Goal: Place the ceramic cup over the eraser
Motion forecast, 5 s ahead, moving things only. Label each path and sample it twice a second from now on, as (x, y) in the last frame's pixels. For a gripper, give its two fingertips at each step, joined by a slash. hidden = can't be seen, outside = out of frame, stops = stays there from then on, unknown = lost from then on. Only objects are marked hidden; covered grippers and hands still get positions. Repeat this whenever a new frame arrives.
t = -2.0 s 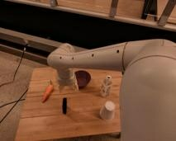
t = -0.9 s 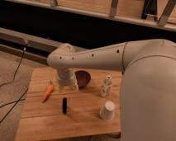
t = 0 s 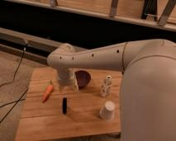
robot's right gripper: (61, 92)/(79, 91) (61, 92)/(79, 91) (61, 92)/(79, 91) (63, 93)/(80, 91) (70, 93)/(88, 92) (80, 94)/(98, 95) (87, 96)/(105, 100) (94, 103)/(113, 109) (100, 103)/(118, 109) (100, 102)/(117, 109) (101, 105)/(117, 112)

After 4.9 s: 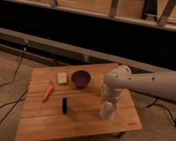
white cup: (108, 111) (108, 111) (107, 109) (106, 108) (100, 103) (89, 96) (77, 92) (69, 94) (65, 100) (65, 102) (66, 100)
robot's right gripper: (101, 104)/(117, 111) (103, 107)/(116, 113) (108, 108)/(110, 109) (107, 105)/(108, 105) (101, 99)/(102, 100) (89, 92)/(90, 92) (77, 88)/(79, 88) (69, 90)/(71, 90) (64, 94)/(65, 94) (65, 99)/(67, 99) (69, 95)/(70, 95)

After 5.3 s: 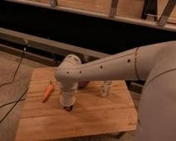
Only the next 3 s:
white cup: (68, 99) (69, 103) (71, 105) (69, 104) (68, 103) (69, 103) (71, 102)
robot's right gripper: (69, 94)/(70, 94) (70, 99)/(71, 99) (73, 101)/(74, 101) (68, 101)/(71, 101) (60, 100)/(75, 98) (57, 100)/(77, 98) (57, 100)/(77, 98)

